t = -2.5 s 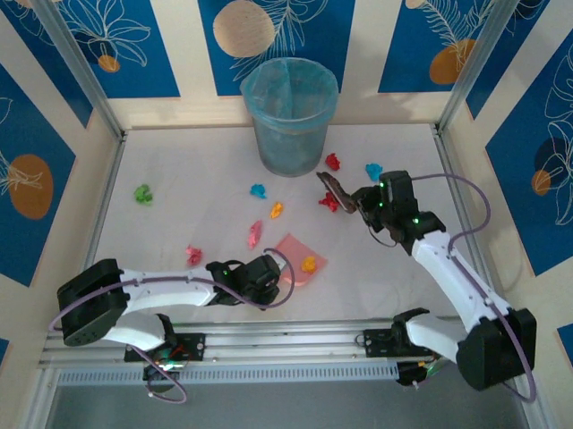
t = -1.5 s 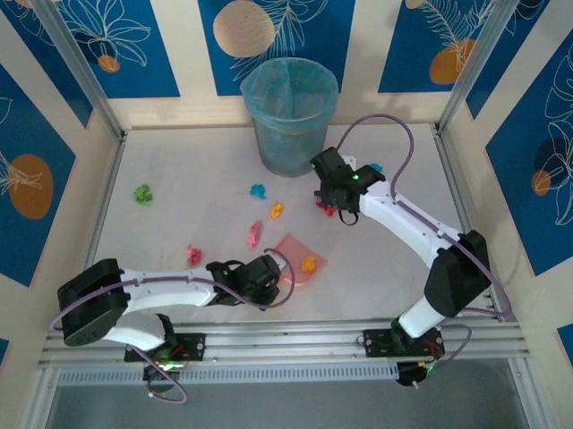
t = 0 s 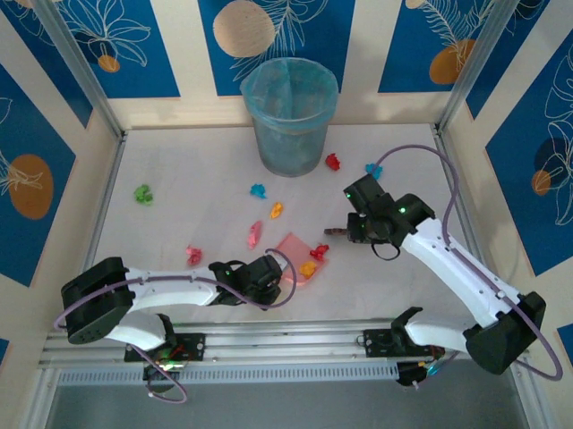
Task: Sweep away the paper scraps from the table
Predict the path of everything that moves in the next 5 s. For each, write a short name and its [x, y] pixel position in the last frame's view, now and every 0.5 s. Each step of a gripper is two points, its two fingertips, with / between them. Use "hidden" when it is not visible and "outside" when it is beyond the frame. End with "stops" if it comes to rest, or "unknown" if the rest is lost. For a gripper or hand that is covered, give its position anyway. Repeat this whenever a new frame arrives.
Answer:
pink dustpan: [296, 262] [296, 262] [304, 232] [313, 195] [322, 158] [314, 92] [314, 69] [323, 59] [316, 61] [309, 63] [316, 69]
dark brown hand brush: [342, 232] [323, 242] [329, 236] [342, 226] [355, 216] [351, 213] stops
yellow paper scrap: [307, 269] [300, 273] [305, 244] [313, 207] [321, 169] [307, 101] [304, 84] hidden hidden hidden hidden
red paper scrap: [319, 252] [311, 263] [315, 235] [321, 197] [327, 160] [306, 91] [301, 76] [314, 66] hidden hidden hidden
robot's left gripper: [268, 287]/[274, 291] [268, 287]/[274, 291] [269, 287]/[274, 292] [272, 274]/[278, 278] [293, 201]/[301, 204] [298, 130]/[305, 130] [305, 105]/[309, 101] [315, 94]/[317, 88] [315, 105]/[316, 98] [309, 94]/[308, 87] [305, 93]/[304, 86]
robot's right gripper: [355, 231]/[366, 231] [332, 244]/[343, 241] [373, 225]/[383, 227] [385, 237]/[394, 242] [370, 236]/[378, 240] [364, 234]/[372, 237] stops

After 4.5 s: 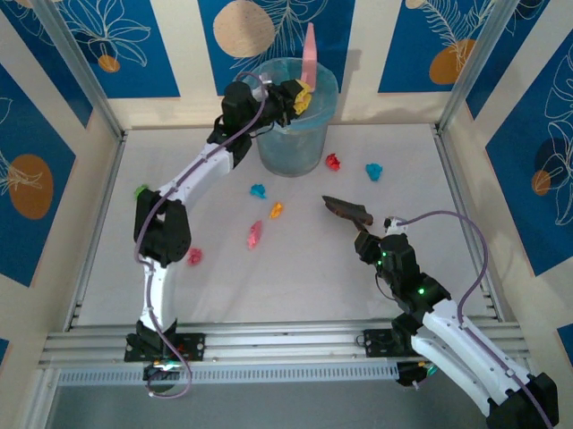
pink dustpan: [309, 63] [316, 69] [323, 76] [340, 170] [327, 210] [324, 222] [325, 228] [324, 233] stops
dark brown hand brush: [349, 213] [351, 213] [352, 213] [360, 212] [367, 212] [386, 183] [392, 170] [385, 178] [377, 186] [374, 183] [358, 188]
blue paper scrap: [373, 171] [373, 171] [373, 171] [373, 171] [373, 171] [373, 171] [373, 171] [370, 175] [361, 183] [342, 198] [340, 202]
robot's left gripper: [309, 94]/[309, 87] [305, 93]/[304, 87] [318, 118]/[319, 112] [321, 211]/[327, 212] [300, 246]/[307, 249] [298, 251]/[305, 254] [300, 254]/[306, 257] stops
robot's right gripper: [362, 233]/[370, 236] [361, 233]/[369, 236] [363, 233]/[372, 236] [368, 234]/[377, 237] [374, 234]/[382, 237] [394, 214]/[403, 219] [402, 170]/[410, 176] [396, 174]/[404, 179] [380, 204]/[390, 208] [379, 198]/[389, 203] [363, 192]/[373, 195]

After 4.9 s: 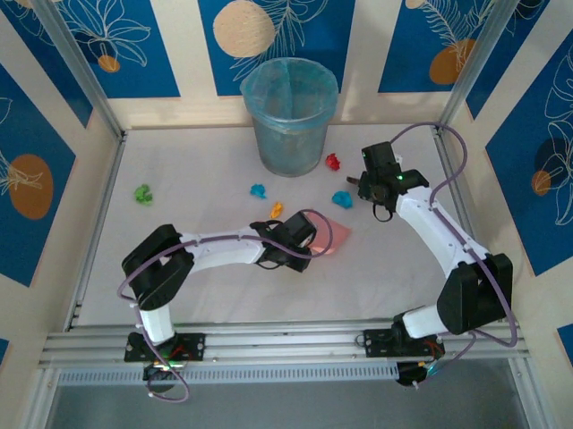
dark brown hand brush: [361, 183] [346, 209] [358, 203] [339, 216] [360, 184] [359, 164] [344, 153] [346, 157] [358, 172] [351, 181] [334, 199]
blue paper scrap: [342, 198] [333, 216] [333, 215] [329, 225] [325, 234] stops
red paper scrap: [332, 162] [332, 162] [332, 162] [332, 162] [332, 162] [332, 162] [332, 162] [328, 171] [320, 188] [317, 194] [314, 199]
robot's right gripper: [369, 188]/[379, 191] [360, 212]/[371, 213] [370, 207]/[380, 210] [354, 219]/[365, 218] [368, 207]/[379, 208] [373, 155]/[381, 160] [351, 143]/[360, 146] [354, 174]/[363, 177] [362, 203]/[371, 206] [359, 188]/[368, 192] [340, 206]/[350, 207]

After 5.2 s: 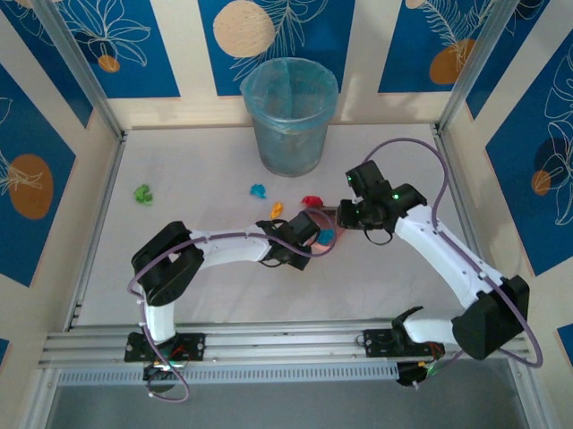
pink dustpan: [321, 231] [321, 230] [321, 230] [321, 230] [321, 228] [321, 225] [315, 219] [311, 192] [301, 140] [299, 101] [308, 79]
dark brown hand brush: [329, 210] [339, 208] [343, 203] [340, 214] [347, 216] [362, 210] [374, 207] [378, 203] [370, 203] [359, 203] [353, 201]
blue paper scrap: [325, 237] [324, 236] [324, 236] [324, 236] [324, 235] [325, 233] [321, 228] [319, 203] [311, 152] [307, 107] [309, 82]
red paper scrap: [312, 202] [317, 210] [318, 213] [322, 220] [323, 222] [323, 221] [319, 216] [315, 189] [300, 141] [292, 103] [295, 84]
robot's left gripper: [297, 254]/[303, 257] [297, 253]/[303, 257] [297, 253]/[303, 257] [297, 253]/[303, 257] [297, 253]/[303, 256] [296, 250]/[302, 254] [289, 246]/[295, 250] [289, 233]/[295, 237] [278, 189]/[286, 192] [280, 136]/[288, 137] [295, 120]/[302, 118]
robot's right gripper: [343, 218]/[353, 219] [359, 216]/[369, 218] [350, 199]/[360, 201] [344, 216]/[354, 216] [362, 230]/[373, 230] [375, 216]/[383, 221] [376, 229]/[383, 233] [379, 227]/[387, 231] [371, 229]/[378, 233] [362, 227]/[370, 230] [358, 225]/[366, 228]

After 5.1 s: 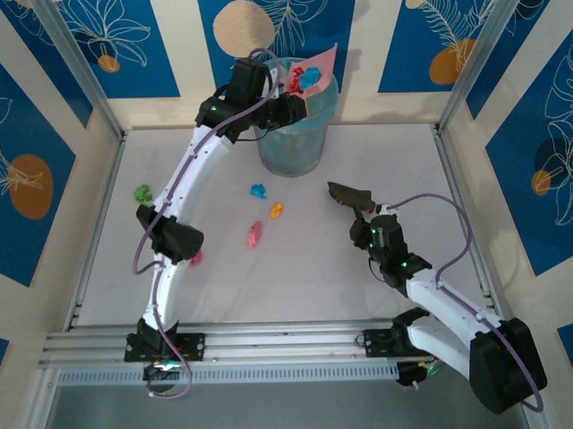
pink dustpan: [311, 75] [313, 71] [310, 71] [305, 54] [322, 56] [300, 128] [278, 200] [260, 249] [252, 263] [246, 270] [246, 268]
dark brown hand brush: [352, 200] [351, 200] [350, 200] [350, 200] [352, 200] [344, 198] [335, 197] [304, 204] [275, 212] [284, 213] [281, 218]
blue paper scrap: [310, 78] [303, 79] [297, 80] hidden hidden hidden hidden hidden hidden hidden hidden
robot's left gripper: [299, 114]/[305, 112] [310, 103]/[314, 97] [311, 102]/[312, 96] [313, 86]/[314, 79] [328, 96]/[330, 90] [313, 157]/[317, 154] [259, 243]/[266, 245] [236, 282]/[242, 284] [228, 295]/[235, 297] [223, 300]/[230, 302] [227, 298]/[234, 300]
robot's right gripper: [357, 224]/[365, 226] [356, 224]/[364, 226] [355, 224]/[364, 226] [355, 224]/[364, 226] [356, 224]/[365, 226] [361, 222]/[369, 225] [365, 222]/[373, 225] [324, 236]/[331, 233] [298, 238]/[307, 233] stops

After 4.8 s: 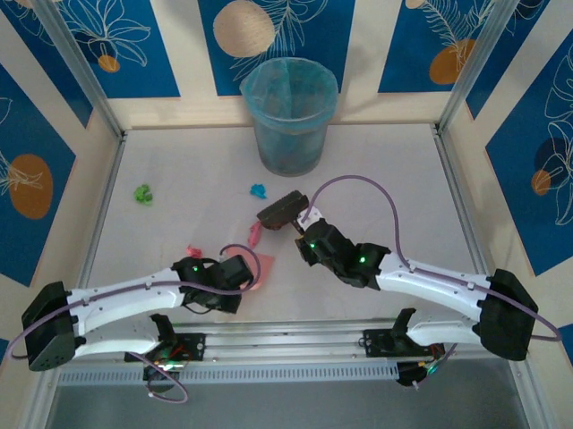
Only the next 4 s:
pink dustpan: [247, 270] [245, 266] [245, 264] [247, 264] [248, 264] [247, 261] [247, 259] [254, 253] [260, 234]
dark brown hand brush: [285, 213] [276, 225] [277, 229] [291, 221] [305, 213] [283, 218] [285, 234] [315, 218] [323, 216]
long pink paper scrap: [254, 234] [253, 240] [255, 241] [261, 235] [268, 230] [266, 235] [262, 258] [267, 256] [273, 238]
orange-yellow paper scrap: hidden hidden [271, 220] [273, 218] [275, 216] [262, 226] [254, 253] [257, 255] [259, 237]
robot's left gripper: [226, 299]/[233, 301] [227, 297]/[234, 299] [227, 295]/[234, 298] [226, 295]/[233, 298] [227, 295]/[234, 297] [227, 293]/[235, 295] [230, 290]/[237, 292] [234, 289]/[241, 291] [236, 279]/[243, 281]
robot's right gripper: [302, 237]/[311, 232] [294, 241]/[302, 235] [294, 263]/[301, 254] [324, 235]/[334, 231] [322, 222]/[332, 222] [297, 224]/[306, 221] [298, 250]/[307, 246] [332, 234]/[341, 234] [338, 237]/[347, 238]

